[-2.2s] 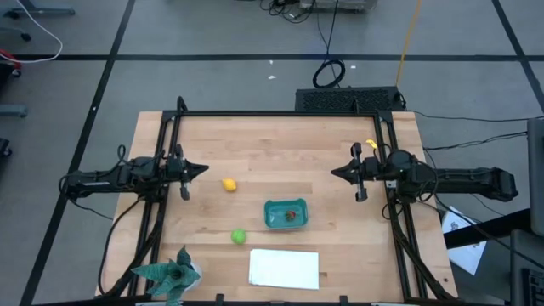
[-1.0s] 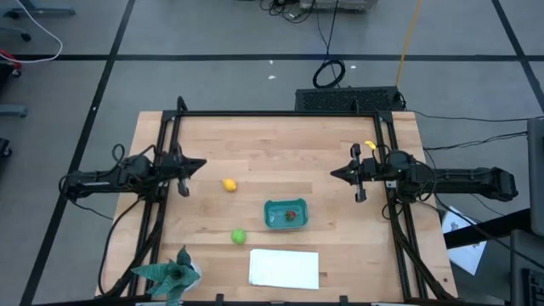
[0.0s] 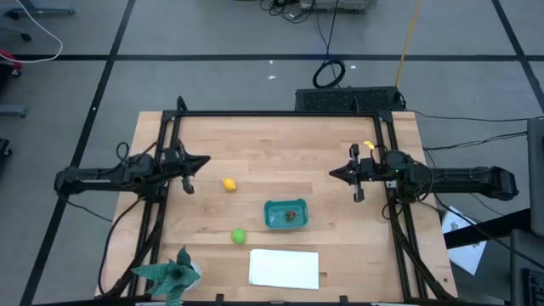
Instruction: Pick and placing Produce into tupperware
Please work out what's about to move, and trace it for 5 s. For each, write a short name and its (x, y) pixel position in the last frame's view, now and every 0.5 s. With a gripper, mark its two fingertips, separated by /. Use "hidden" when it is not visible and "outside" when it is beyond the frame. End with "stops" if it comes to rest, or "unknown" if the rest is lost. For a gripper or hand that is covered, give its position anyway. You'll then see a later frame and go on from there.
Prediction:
robot's left gripper: (211, 158)/(211, 158) (214, 149)/(214, 149) (217, 145)/(217, 145) (222, 147)/(222, 148) (225, 143)/(226, 148) (231, 139)/(233, 145) (236, 148)/(237, 153) (234, 149)/(234, 155) (231, 150)/(231, 156) (226, 159)/(225, 165) (232, 160)/(230, 166)

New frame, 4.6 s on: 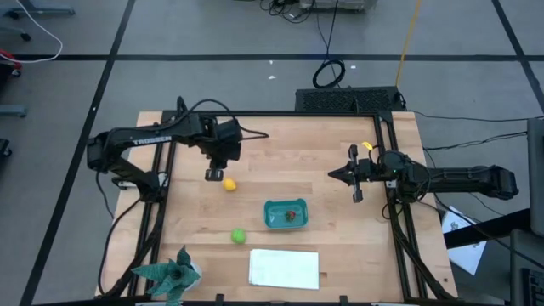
robot's left gripper: (227, 160)/(226, 165) (232, 161)/(230, 167) (234, 157)/(229, 174) (236, 161)/(230, 179) (234, 167)/(229, 185) (234, 173)/(230, 190) stops

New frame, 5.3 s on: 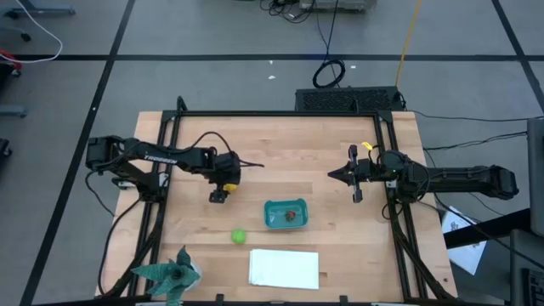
yellow lemon: (229, 184) (229, 184) (230, 184) (230, 182) (231, 177) (234, 173) (235, 170) (231, 159) (222, 156) (210, 153) (209, 159)
robot's left gripper: (233, 176)/(229, 193) (233, 177)/(230, 192) (233, 180)/(230, 189) (232, 175)/(230, 186) (234, 171)/(231, 182) (238, 166)/(235, 177) (238, 162)/(235, 174) (234, 151)/(232, 165) (226, 148)/(223, 162) (212, 145)/(210, 160) (214, 150)/(212, 165)

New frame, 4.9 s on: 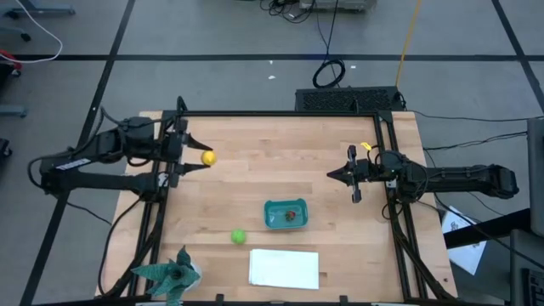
yellow lemon: (208, 158) (214, 162) (221, 165) (228, 168) (238, 170) (246, 174) (251, 177) (262, 186) (275, 192) (279, 198) (282, 204)
robot's left gripper: (213, 150)/(211, 165) (222, 154)/(220, 169) (227, 160)/(225, 174) (228, 160)/(226, 174) (240, 163)/(239, 176) (251, 168)/(249, 180) (254, 172)/(253, 184) (266, 181)/(264, 194) (279, 186)/(278, 198) (286, 193)/(285, 205) (284, 199)/(284, 210)

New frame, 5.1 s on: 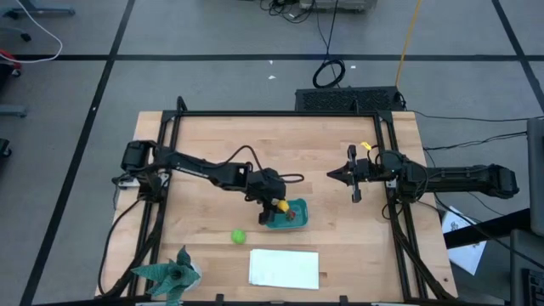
robot's left gripper: (284, 201)/(283, 212) (284, 206)/(284, 218) (280, 206)/(279, 217) (279, 207)/(277, 219) (278, 207)/(277, 219) (279, 206)/(276, 221) (281, 205)/(278, 219) (280, 200)/(277, 214) (275, 205)/(275, 206) (270, 197)/(270, 197) (261, 180)/(261, 180)

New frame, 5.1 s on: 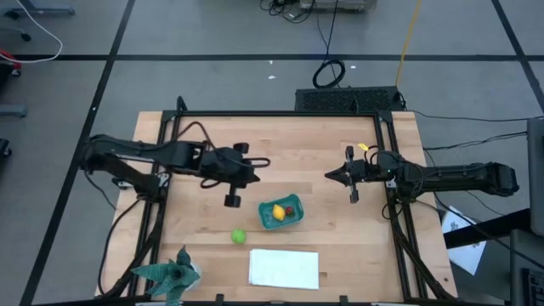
robot's left gripper: (259, 179)/(259, 179) (241, 170)/(241, 170) (228, 165)/(228, 165) (217, 164)/(217, 164) (209, 167)/(209, 167) (208, 171)/(208, 171) (211, 174)/(211, 174) (211, 177)/(211, 177) (211, 179)/(211, 181) (217, 185)/(217, 187) (225, 189)/(225, 190)

